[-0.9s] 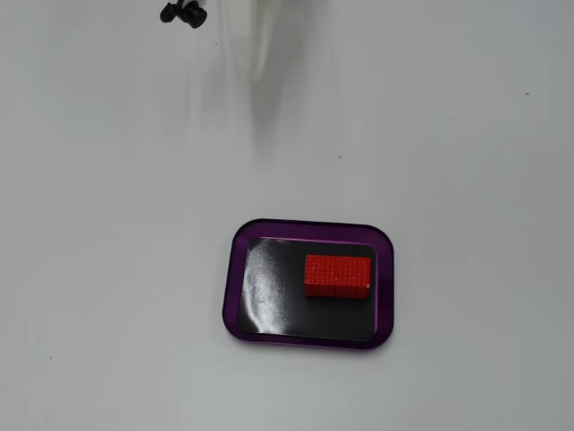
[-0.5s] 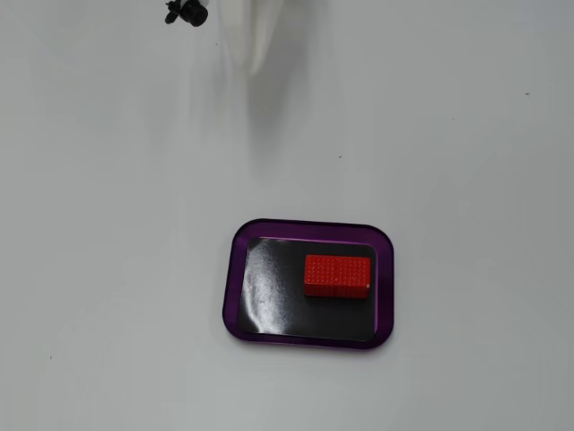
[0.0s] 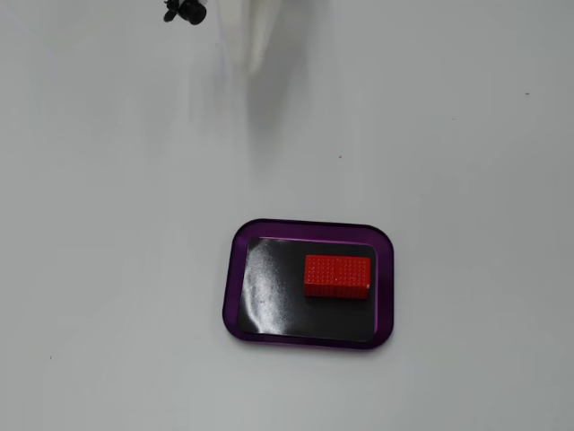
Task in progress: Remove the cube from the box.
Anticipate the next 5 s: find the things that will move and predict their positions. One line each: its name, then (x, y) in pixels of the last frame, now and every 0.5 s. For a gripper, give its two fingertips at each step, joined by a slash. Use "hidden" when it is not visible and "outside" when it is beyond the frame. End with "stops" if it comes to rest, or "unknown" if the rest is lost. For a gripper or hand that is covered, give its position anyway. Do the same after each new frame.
red rectangular block: (337, 277) (337, 277) (337, 277) (337, 277) (337, 277) (337, 277) (338, 272) (339, 266) (350, 219) (345, 130) (328, 103)
white robot gripper: (239, 65)/(253, 71) (271, 92)/(279, 92) (298, 179)/(297, 165) (301, 291)/(307, 252) (324, 304)/(322, 254) (346, 317)/(338, 256) (344, 309)/(337, 255) (335, 295)/(332, 254) (340, 245)/(337, 211) (335, 156)/(333, 130) (320, 125)/(319, 103)

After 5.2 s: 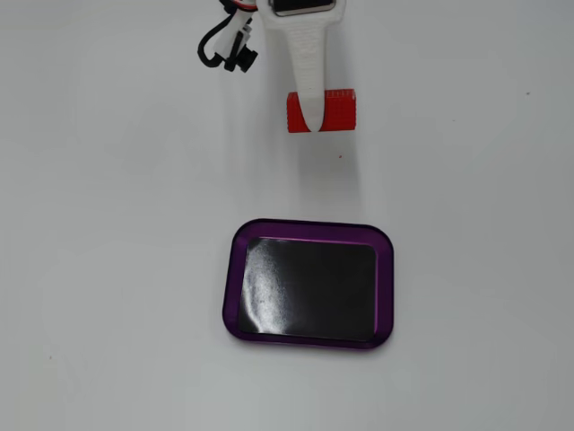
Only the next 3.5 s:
red rectangular block: (321, 111) (320, 143) (319, 175) (323, 188) (331, 176) stops
white robot gripper: (314, 131)/(314, 110) (313, 138)/(313, 117) (313, 144)/(312, 124) (295, 123)/(300, 111) (262, 72)/(276, 75) outside (256, 67)/(279, 80) (271, 75)/(279, 79)

